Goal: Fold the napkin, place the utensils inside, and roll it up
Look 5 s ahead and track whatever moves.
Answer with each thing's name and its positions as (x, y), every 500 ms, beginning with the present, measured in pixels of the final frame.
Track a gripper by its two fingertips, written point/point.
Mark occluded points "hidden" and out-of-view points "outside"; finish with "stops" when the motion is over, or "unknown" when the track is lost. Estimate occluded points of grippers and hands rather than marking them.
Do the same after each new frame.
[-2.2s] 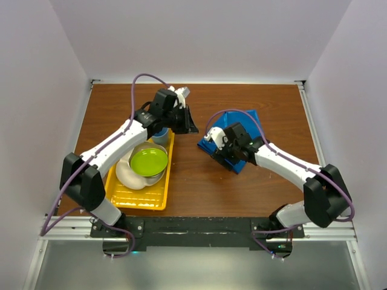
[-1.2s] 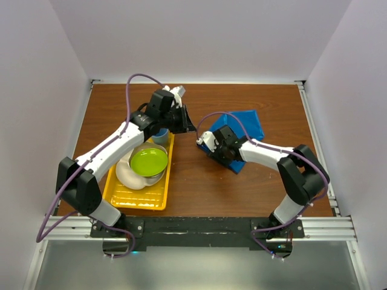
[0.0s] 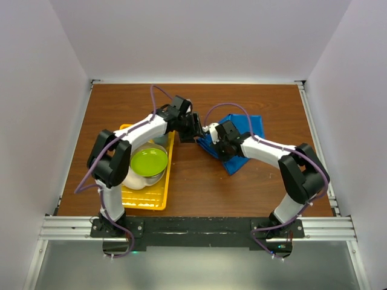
robot's left gripper: (195, 141)/(205, 138) (196, 143)/(207, 139) (196, 149)/(206, 144) (195, 150)/(204, 146) (192, 148)/(200, 143) (190, 148)/(199, 142) (196, 146)/(207, 138) (199, 151)/(209, 143) (204, 152)/(215, 142) (212, 153)/(219, 146) (216, 150)/(217, 149)
robot's right gripper: (220, 159)/(221, 158) (221, 159)/(221, 159) (218, 163)/(223, 160) (220, 163)/(230, 156) (216, 162)/(224, 154) (219, 156)/(219, 156) stops

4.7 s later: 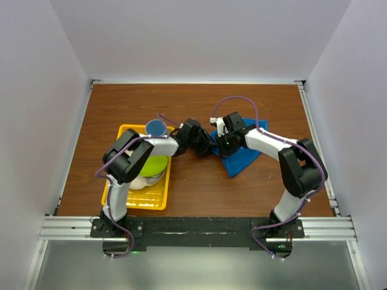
blue cloth napkin: (239, 144) (240, 146) (242, 148) (242, 152) (242, 156) (239, 157) (235, 158) (231, 158) (231, 156) (232, 152) (232, 152)
robot's left gripper: (214, 152)/(219, 147) (217, 150)/(217, 150) (218, 152)/(218, 152) (216, 155)/(216, 155) (213, 154)/(213, 154) (211, 155)/(211, 155) (205, 149)/(211, 146) (200, 140)/(211, 137) (197, 142)/(207, 140) (195, 138)/(205, 135) (209, 140)/(210, 140)
robot's right gripper: (221, 156)/(221, 156) (220, 156)/(221, 156) (215, 160)/(226, 150) (214, 167)/(224, 158) (208, 167)/(218, 161) (212, 164)/(213, 164) (205, 161)/(205, 161) (205, 165)/(205, 165) (209, 164)/(209, 164) (209, 163)/(221, 160) (216, 163)/(219, 163)

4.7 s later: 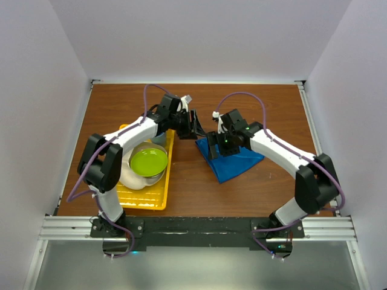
robot's left gripper: (198, 138)/(205, 135) (210, 146)/(210, 146) (204, 144)/(204, 144) (203, 143)/(203, 143) (202, 124)/(203, 124) (190, 124)/(191, 123) (188, 127)/(188, 127) (187, 131)/(188, 131) (187, 138)/(190, 136) (193, 147)/(200, 144) (196, 157)/(208, 149)
robot's right gripper: (209, 159)/(223, 156) (218, 170)/(220, 171) (219, 172)/(224, 172) (219, 172)/(223, 172) (210, 165)/(219, 162) (206, 165)/(214, 160) (205, 166)/(211, 162) (208, 163)/(209, 163) stops

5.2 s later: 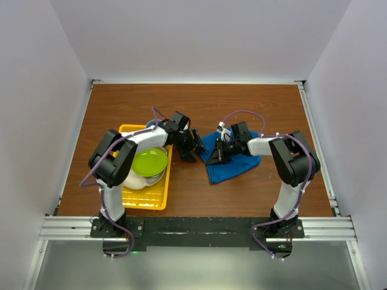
blue cloth napkin: (229, 154) (231, 154) (233, 155) (234, 155) (235, 155) (235, 154) (234, 153) (234, 153) (237, 151) stops
robot's left gripper: (197, 160)/(207, 153) (202, 156)/(206, 152) (205, 156)/(205, 156) (206, 157)/(206, 157) (206, 157)/(206, 157) (205, 159)/(206, 158) (200, 155)/(207, 151) (202, 150)/(207, 148) (211, 152)/(213, 151) (217, 155)/(217, 155) (220, 153)/(220, 153)
robot's right gripper: (206, 164)/(206, 164) (207, 164)/(207, 164) (205, 159)/(211, 158) (196, 167)/(207, 159) (203, 169)/(212, 162) (209, 166)/(209, 166) (214, 161)/(214, 161) (217, 161)/(217, 161) (220, 159)/(220, 159) stops

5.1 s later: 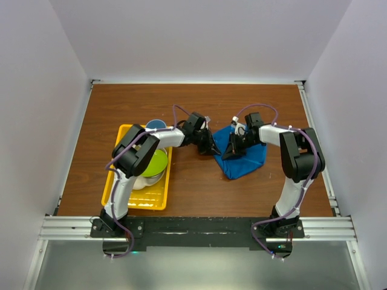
robot's left gripper: (219, 154)/(219, 154) (219, 154)/(219, 154) (219, 154)/(219, 154) (218, 154)/(218, 154) (218, 154)/(218, 154) (218, 154)/(218, 154) (218, 154)/(218, 154) (218, 154)/(218, 154) (218, 154)/(218, 154) (217, 153)/(217, 153) (209, 142)/(209, 142)
robot's right gripper: (223, 159)/(223, 159) (222, 152)/(231, 151) (220, 174)/(232, 168) (232, 171)/(235, 170) (236, 173)/(236, 173) (220, 162)/(231, 158) (230, 169)/(230, 169) (230, 170)/(233, 169) (221, 155)/(221, 155) (224, 164)/(224, 164) (224, 164)/(224, 164)

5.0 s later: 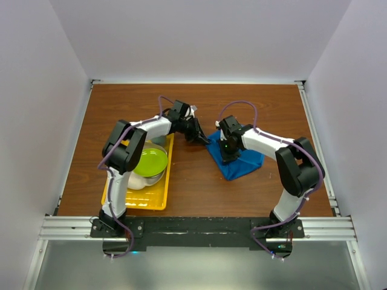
robot's left gripper: (209, 142)/(209, 142) (211, 142)/(211, 142) (206, 137)/(208, 137) (201, 145)/(201, 145) (209, 145)/(209, 145) (213, 144)/(213, 144) (212, 143)/(212, 143) (209, 142)/(209, 142) (215, 151)/(215, 151) stops
robot's right gripper: (224, 164)/(224, 164) (224, 164)/(224, 164) (224, 164)/(224, 164) (224, 164)/(224, 164) (224, 164)/(224, 164) (224, 164)/(224, 164) (223, 164)/(223, 164) (222, 163)/(222, 163) (221, 162)/(221, 162) (218, 163)/(226, 161) (212, 156)/(219, 153)

